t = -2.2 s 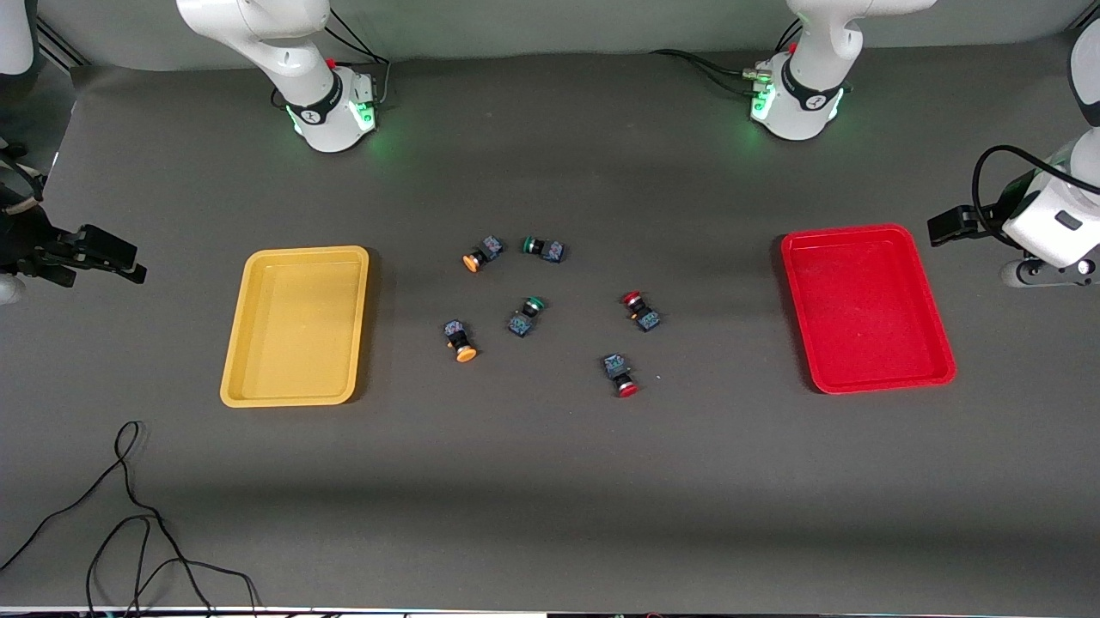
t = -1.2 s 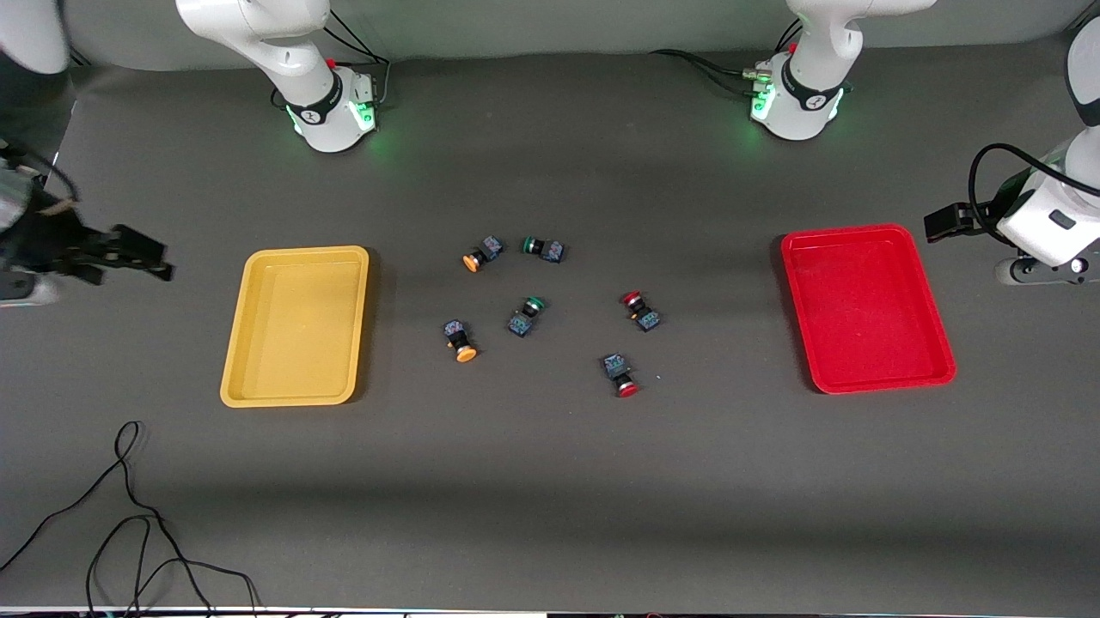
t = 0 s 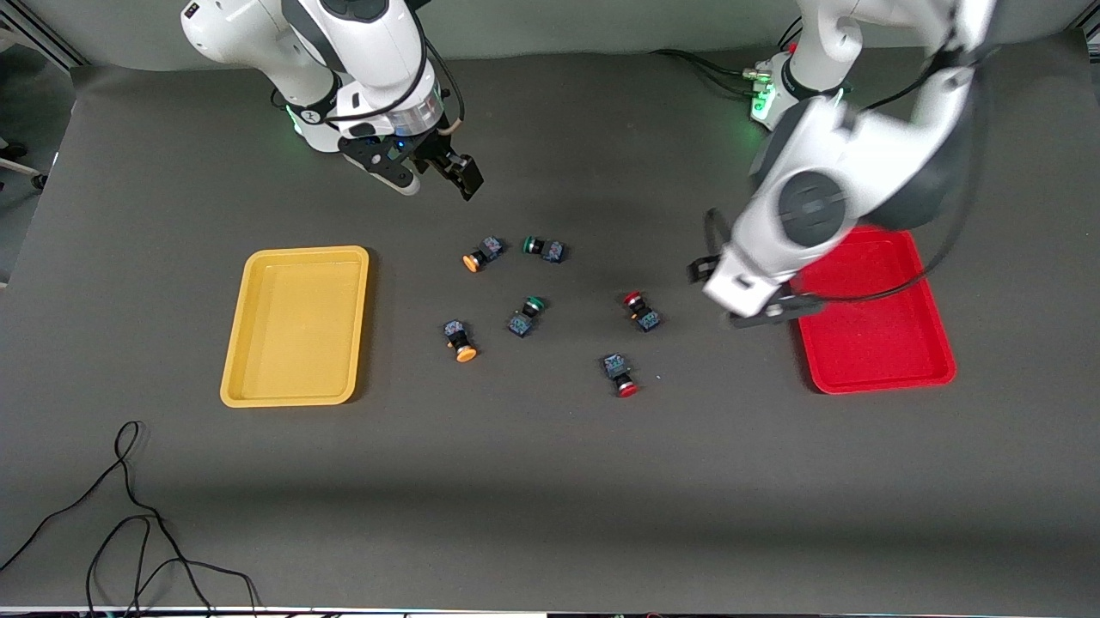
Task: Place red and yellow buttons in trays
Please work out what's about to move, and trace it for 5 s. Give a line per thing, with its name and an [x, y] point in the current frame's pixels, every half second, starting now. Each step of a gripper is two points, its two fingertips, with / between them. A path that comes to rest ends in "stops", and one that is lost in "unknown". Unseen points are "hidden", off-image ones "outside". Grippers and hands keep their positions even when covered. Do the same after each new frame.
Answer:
yellow push button: [483, 254] [483, 254] [483, 255] [483, 257] [477, 254] [463, 247] [429, 254] [350, 291] [270, 328] [258, 347] [265, 350]
red push button: [641, 311] [641, 311] hidden hidden hidden hidden [838, 256] [830, 264] [822, 271] hidden hidden
robot's left gripper: [704, 278]/[759, 266] [640, 308]/[685, 292] [627, 313]/[666, 298] [635, 316]/[655, 308] [657, 318]/[678, 309] [762, 275]/[789, 268] [843, 269]/[869, 265] [822, 272]/[844, 269] [809, 271]/[847, 267] [794, 283]/[848, 277] [650, 337]/[699, 317]
robot's right gripper: [427, 172]/[469, 196] [443, 207]/[477, 233] [465, 239]/[494, 265] [469, 245]/[495, 270] [478, 255]/[491, 266] [480, 244]/[494, 256] [388, 254]/[409, 262] [218, 314]/[241, 312] [225, 342]/[245, 339] [245, 351]/[267, 347] [234, 354]/[277, 346]

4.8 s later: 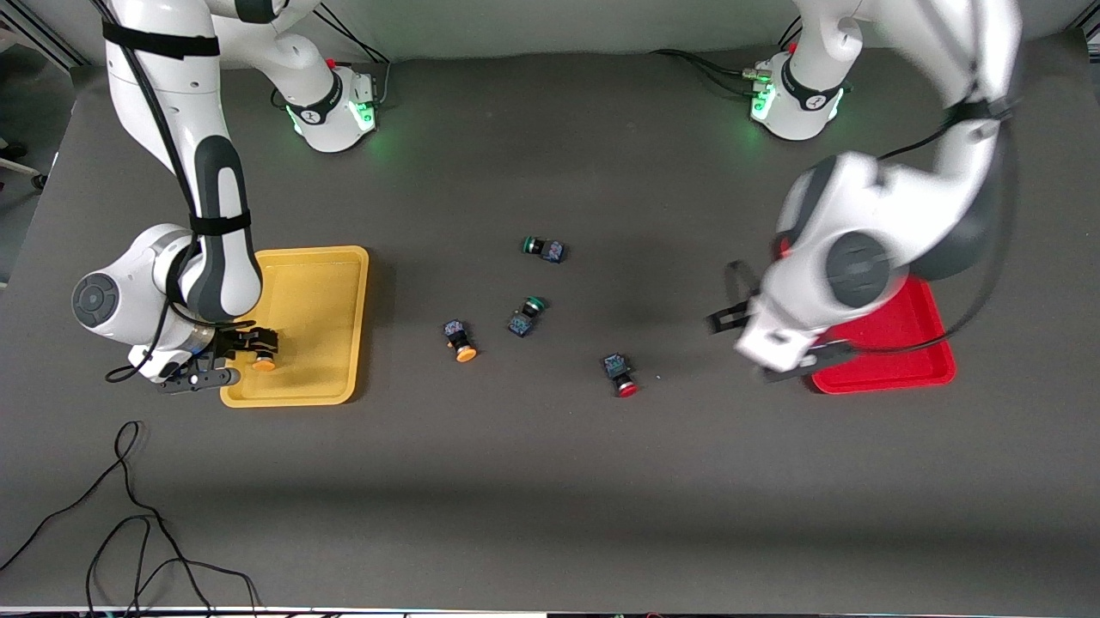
yellow push button: [459, 340] [459, 340] [459, 340] [459, 340] [459, 340] [460, 341] [422, 339] [371, 337] [320, 334] stops
red push button: [619, 374] [619, 374] hidden hidden hidden hidden hidden hidden [864, 304] stops
robot's left gripper: [728, 322]/[782, 307] [619, 362]/[665, 344] [610, 374]/[653, 356] [609, 384]/[649, 367] [618, 385]/[634, 378] [648, 381]/[664, 374] [769, 339]/[787, 335] [847, 308]/[864, 306] [863, 314]/[879, 312] [861, 320]/[902, 316] [903, 290]/[965, 285]
robot's right gripper: [235, 355]/[273, 349] [227, 347]/[275, 340] [342, 315]/[393, 314] [421, 320]/[469, 315] [428, 335]/[472, 331] [443, 339]/[472, 337] [454, 334]/[474, 332] [363, 326]/[384, 327] [279, 330]/[299, 333] [309, 329]/[328, 332] [288, 335]/[329, 341]

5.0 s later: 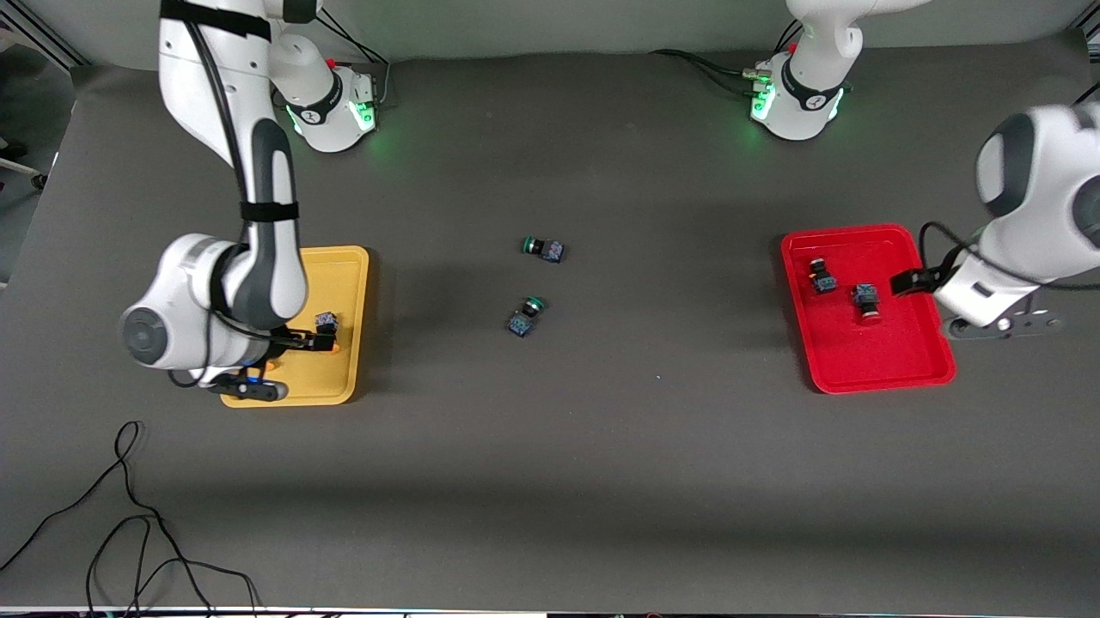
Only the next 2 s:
robot's left gripper: [903, 290]/[965, 285] [921, 267]/[991, 263] [922, 249]/[991, 248] [928, 241]/[998, 239] [934, 243]/[1004, 240]
robot's right gripper: [288, 335]/[329, 341] [234, 333]/[282, 337] [208, 316]/[265, 319] [163, 303]/[222, 307] [122, 288]/[179, 291]

